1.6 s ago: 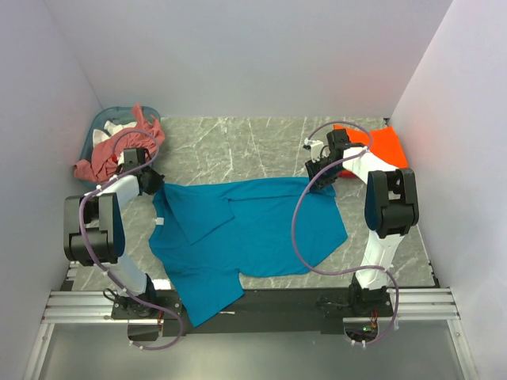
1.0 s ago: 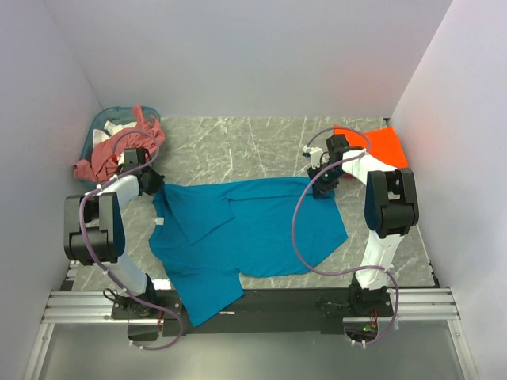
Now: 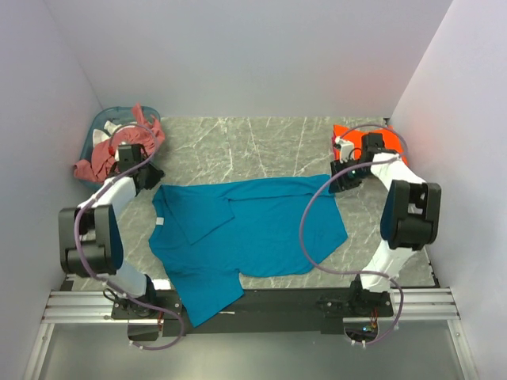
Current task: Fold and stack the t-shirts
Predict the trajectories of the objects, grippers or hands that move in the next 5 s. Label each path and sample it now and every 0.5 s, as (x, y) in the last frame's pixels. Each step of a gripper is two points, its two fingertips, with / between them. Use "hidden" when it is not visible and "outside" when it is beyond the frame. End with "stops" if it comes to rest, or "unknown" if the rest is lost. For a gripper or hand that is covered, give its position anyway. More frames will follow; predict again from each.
teal t-shirt: (239, 236) (239, 236) (239, 236) (239, 236) (239, 236) (239, 236) (239, 236) (239, 236) (242, 231) (248, 217) (250, 211)
robot's left gripper: (159, 179)/(164, 174) (157, 179)/(165, 170) (162, 186)/(170, 177) (162, 186)/(170, 177) (164, 184)/(173, 175) (162, 183)/(172, 174) (160, 184)/(170, 175) (160, 185)/(170, 176) (160, 183)/(170, 174) (164, 185)/(173, 176) (179, 175)/(185, 170)
robot's right gripper: (329, 192)/(336, 190) (327, 185)/(333, 184) (329, 184)/(330, 184) (334, 186)/(334, 186) (332, 182)/(338, 180) (305, 181)/(307, 172) (301, 185)/(301, 176) (301, 184)/(301, 182) (301, 176)/(301, 176) (298, 153)/(298, 153) (299, 151)/(306, 142)

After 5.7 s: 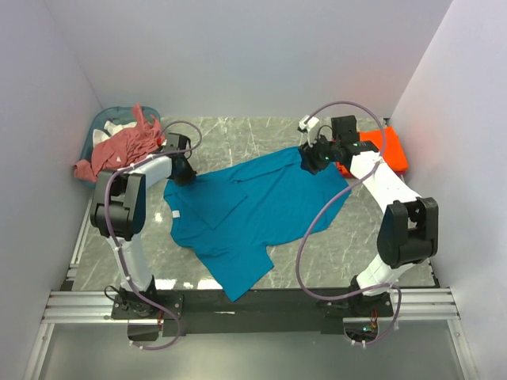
teal t-shirt: (250, 211) (242, 200) (239, 196) stops
robot's left gripper: (188, 183)/(193, 181) (187, 164)/(190, 162) (187, 161)/(197, 157) (167, 150)/(191, 146) (173, 214)/(189, 201) (204, 269)/(219, 255) (207, 277)/(218, 268) (211, 272)/(214, 269) (212, 257)/(212, 257) (216, 249)/(216, 249) (217, 249)/(217, 249)
robot's right gripper: (301, 167)/(308, 159) (303, 174)/(310, 166) (315, 200)/(319, 190) (308, 217)/(308, 203) (255, 252)/(249, 237) (286, 201)/(289, 186) (299, 197)/(304, 183) (300, 197)/(305, 184) (316, 200)/(322, 187) (325, 197)/(327, 184) (314, 198)/(311, 186)

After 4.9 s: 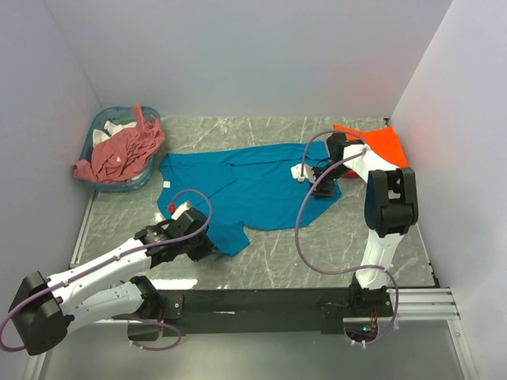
teal t-shirt: (240, 195) (240, 195) (240, 195) (241, 194) (243, 192) (247, 189) (249, 186) (250, 183) (250, 180) stops
robot's left gripper: (217, 249)/(217, 249) (218, 249)/(218, 249) (218, 248)/(218, 248) (218, 247)/(218, 247) (214, 229)/(214, 229) (203, 207)/(203, 207) (202, 194)/(202, 194) (200, 187)/(200, 187) (197, 176)/(197, 176) (199, 166)/(199, 166) (196, 162)/(196, 162)
robot's right gripper: (315, 199)/(311, 187) (318, 197)/(315, 188) (317, 195)/(315, 190) (316, 195)/(316, 195) (333, 203)/(333, 203) (334, 200)/(334, 200) (334, 194)/(334, 194) (336, 187)/(336, 187) (337, 184)/(337, 184) (339, 181)/(339, 181) (340, 178)/(340, 178)

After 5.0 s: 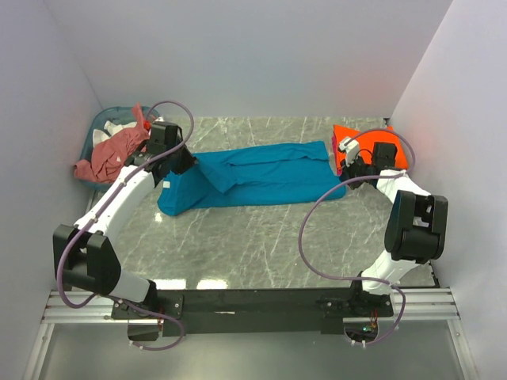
robot's left gripper: (196, 161)/(196, 161) (193, 162)/(193, 162) (192, 162)/(192, 162) (187, 163)/(187, 163) (187, 165)/(187, 165) (186, 167)/(186, 167) (187, 168)/(187, 168) (192, 158)/(192, 158) (197, 156)/(197, 156) (206, 152)/(206, 152) (207, 154)/(207, 154)
robot's right gripper: (340, 178)/(340, 178) (341, 177)/(341, 177) (338, 176)/(338, 176) (336, 173)/(336, 173) (335, 172)/(335, 172) (334, 170)/(334, 170) (331, 171)/(334, 168) (326, 161)/(330, 158) (323, 167)/(327, 163) stops

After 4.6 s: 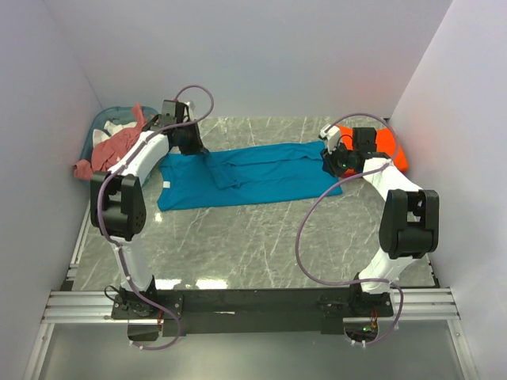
robot's left gripper: (206, 152)/(206, 152) (207, 154)/(207, 154) (202, 154)/(209, 152) (151, 127)/(176, 116) (133, 193)/(158, 180) (129, 191)/(155, 177) stops
robot's right gripper: (322, 169)/(326, 165) (322, 169)/(326, 165) (319, 170)/(323, 166) (268, 176)/(270, 169) (222, 187)/(225, 180) (222, 189)/(225, 182) (223, 184)/(223, 184) (230, 175)/(230, 175) (228, 186)/(230, 180) (218, 185)/(220, 178) (222, 188)/(223, 182)

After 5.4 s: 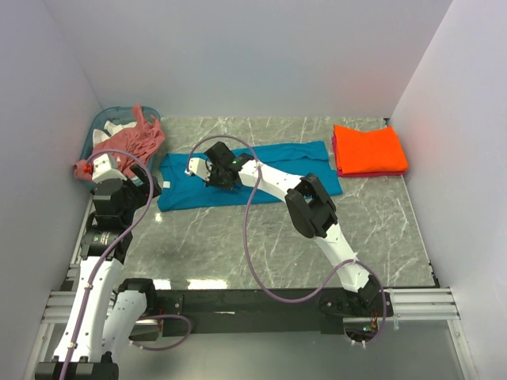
teal t-shirt: (247, 176) (247, 176) (248, 174) (249, 174) (249, 174) (249, 174) (249, 174) (249, 174) (249, 174) (256, 185) (262, 196)
robot's left gripper: (129, 191)/(154, 177) (129, 191)/(154, 177) (129, 191)/(154, 177) (130, 191)/(155, 178) (169, 224)/(180, 208) (169, 207)/(176, 193) (165, 204)/(169, 199) (161, 203)/(164, 198) (161, 203)/(164, 199) (159, 207)/(161, 204) (154, 208)/(161, 199)
robot's right gripper: (222, 185)/(222, 185) (225, 178)/(225, 178) (242, 163)/(242, 163) (251, 170)/(260, 160) (279, 180)/(286, 169) (294, 199)/(301, 189) (304, 210)/(308, 198) (319, 208)/(321, 194) (325, 192)/(326, 191) (337, 218)/(337, 218) (340, 242)/(341, 230)

